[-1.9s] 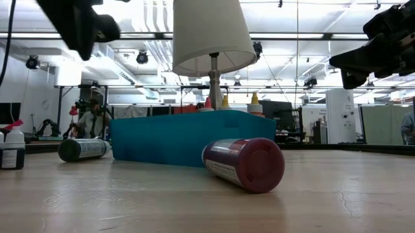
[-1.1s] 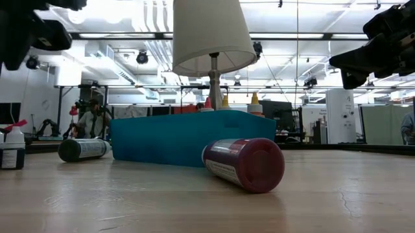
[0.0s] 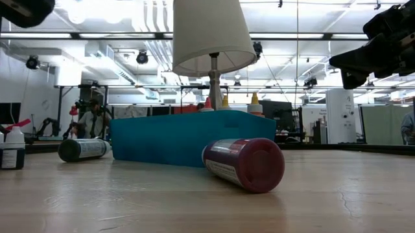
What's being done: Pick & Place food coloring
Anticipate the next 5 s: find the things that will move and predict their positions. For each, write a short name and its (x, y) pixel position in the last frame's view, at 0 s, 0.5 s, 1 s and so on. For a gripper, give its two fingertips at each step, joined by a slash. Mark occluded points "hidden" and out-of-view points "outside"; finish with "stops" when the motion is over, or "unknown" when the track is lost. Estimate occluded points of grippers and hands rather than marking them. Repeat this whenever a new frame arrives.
robot's left gripper: outside outside outside outside outside outside outside outside outside outside (2, 97)/outside

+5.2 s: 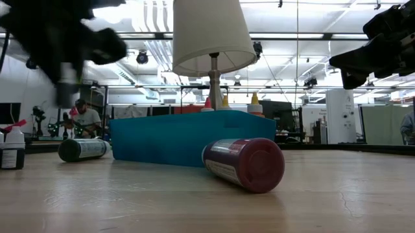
small dark food coloring bottle: (66, 84) (119, 86) (161, 88) hidden hidden hidden hidden hidden hidden hidden hidden
robot's left gripper: (75, 86)/(67, 83) (153, 77)/(151, 75) (167, 92)/(167, 91) (178, 108)/(178, 107) (175, 121)/(175, 121) (174, 133)/(173, 133) (171, 138)/(171, 138) (172, 141)/(172, 141) (173, 143)/(174, 142) (173, 141)/(174, 140) (167, 120)/(167, 119)

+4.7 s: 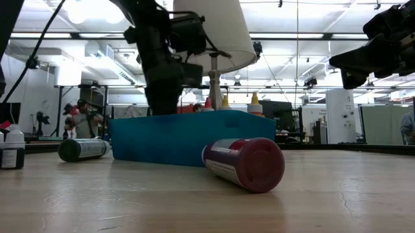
robot's left gripper: (176, 131)/(177, 130) (158, 109)/(157, 106) (133, 79)/(127, 73) (103, 65)/(92, 56) (49, 83)/(33, 74) (2, 109)/outside (3, 124)/outside outside (4, 145)/outside (2, 148)/outside outside

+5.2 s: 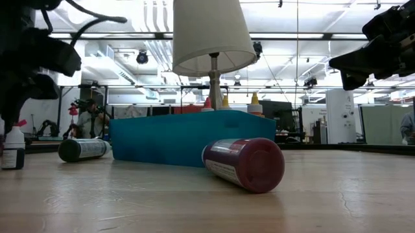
small dark food coloring bottle: (0, 135) (46, 96) (109, 86) (158, 87) (185, 92) (202, 95) (206, 102) (208, 108) hidden hidden hidden
robot's left gripper: outside (53, 97)/(49, 95) (115, 86)/(113, 84) (164, 86)/(163, 85) (191, 92)/(190, 91) (201, 97)/(200, 96) (206, 95)/(205, 94) (211, 118)/(210, 118) (203, 130)/(202, 129) (205, 140)/(204, 140) (208, 142)/(207, 142)

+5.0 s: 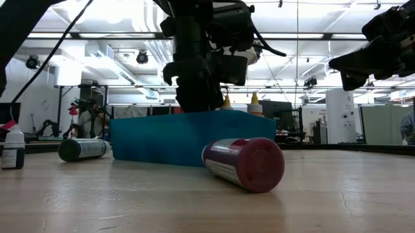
robot's left gripper: (208, 142)/(207, 142) (209, 141)/(207, 142) (205, 130)/(204, 130) (207, 120)/(205, 120) (202, 115)/(200, 114) (195, 124)/(192, 123) (196, 133)/(193, 134) (198, 140)/(195, 141) (201, 140)/(196, 141) (198, 138)/(192, 139) (200, 121)/(195, 122)

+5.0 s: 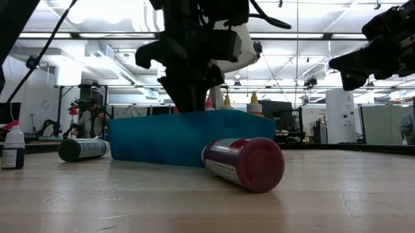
small white-labeled food coloring bottle: (14, 148) (14, 148) (14, 148) (14, 148) (14, 148) (14, 148) (14, 148) (8, 148) (48, 106) (114, 72) (136, 78)
robot's left gripper: (200, 121)/(195, 122) (169, 80)/(163, 78) (104, 49)/(95, 44) (43, 62)/(30, 56) (30, 106)/(15, 103) (30, 122)/(14, 120) (30, 146)/(13, 146) (18, 148)/(4, 148) (34, 124)/(26, 123) (121, 72)/(117, 71) (142, 78)/(139, 77)

